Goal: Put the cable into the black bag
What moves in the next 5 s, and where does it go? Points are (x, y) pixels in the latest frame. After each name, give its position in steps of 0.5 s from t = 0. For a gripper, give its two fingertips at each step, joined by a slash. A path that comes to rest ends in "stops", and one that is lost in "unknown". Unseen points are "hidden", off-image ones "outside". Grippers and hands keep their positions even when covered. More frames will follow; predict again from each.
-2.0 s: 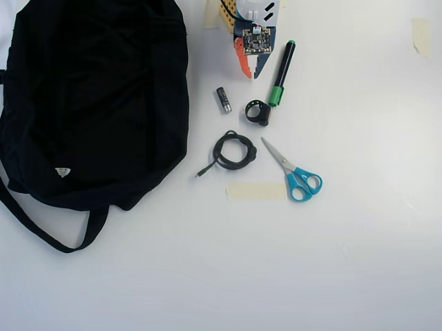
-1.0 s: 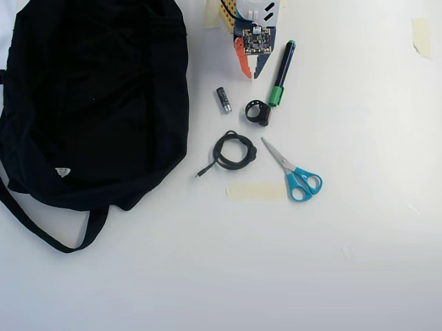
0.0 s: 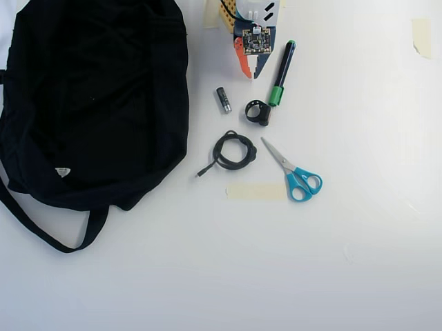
gripper: (248, 81)/(249, 81) (252, 102)/(252, 102) (261, 130)/(261, 130) (271, 182)/(271, 182) (264, 220)/(264, 220) (258, 222)/(258, 222) (257, 212)/(257, 212) (251, 138)/(251, 138) (246, 114)/(246, 114) (238, 114)/(238, 114) (237, 126)/(241, 129)

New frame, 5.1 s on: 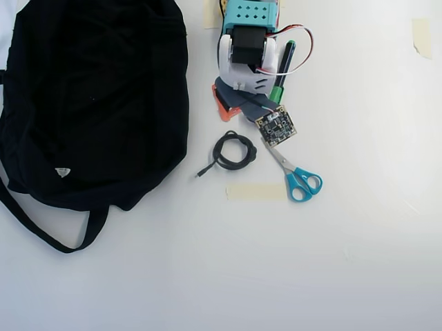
coiled black cable: (232, 152) (232, 152) (232, 152) (232, 152) (232, 152) (232, 152) (232, 152) (232, 152) (232, 152) (237, 151) (246, 152)
gripper: (236, 128)/(244, 134) (220, 147)/(238, 160) (226, 154)/(247, 168) (239, 155)/(258, 169) (229, 158)/(247, 173) (230, 160)/(248, 176) (232, 165)/(249, 180) (232, 166)/(248, 182) (232, 166)/(248, 182) (231, 167)/(239, 175) (231, 167)/(232, 168)

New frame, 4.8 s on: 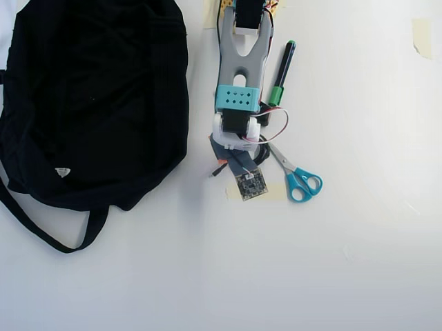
coiled black cable: (245, 151) (247, 153) (256, 153) (274, 151) (279, 137) (268, 120) (187, 97) (103, 75) (80, 70) (85, 72) (86, 72)
gripper: (231, 167)/(234, 169) (231, 167)/(232, 168) (239, 177)/(240, 178) (250, 165)/(251, 166) (262, 160)/(263, 161) (248, 128)/(249, 129) (178, 112)/(178, 113) (44, 58)/(43, 58) (66, 51)/(42, 66) (236, 101)/(237, 102) (253, 84)/(253, 84)

